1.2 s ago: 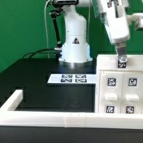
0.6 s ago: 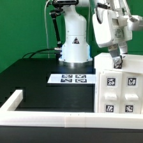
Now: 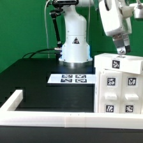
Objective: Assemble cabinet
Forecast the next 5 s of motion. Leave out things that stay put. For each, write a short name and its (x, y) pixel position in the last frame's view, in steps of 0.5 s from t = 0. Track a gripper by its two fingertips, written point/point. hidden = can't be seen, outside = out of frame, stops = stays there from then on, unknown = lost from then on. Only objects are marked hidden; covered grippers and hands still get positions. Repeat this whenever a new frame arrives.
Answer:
white cabinet top: (120, 63) (120, 63) (120, 63) (120, 63) (120, 63) (120, 63) (120, 63) (120, 63) (120, 63) (121, 64) (123, 64)
gripper: (127, 53)/(123, 55) (123, 53)/(128, 54) (117, 52)/(136, 50) (112, 54)/(140, 48) (108, 55)/(141, 49) (110, 56)/(137, 50) (115, 58)/(132, 53) (112, 63)/(130, 57) (114, 63)/(126, 59) (113, 63)/(131, 59) (111, 62)/(133, 60)

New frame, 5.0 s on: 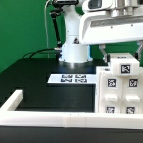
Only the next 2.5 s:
white cabinet top: (123, 64) (120, 64) (120, 64) (122, 64) stops
gripper: (111, 62)/(133, 60) (110, 61)/(133, 60) (111, 60)/(131, 61) (115, 60)/(129, 61) (120, 59)/(126, 61) (120, 59)/(122, 62)

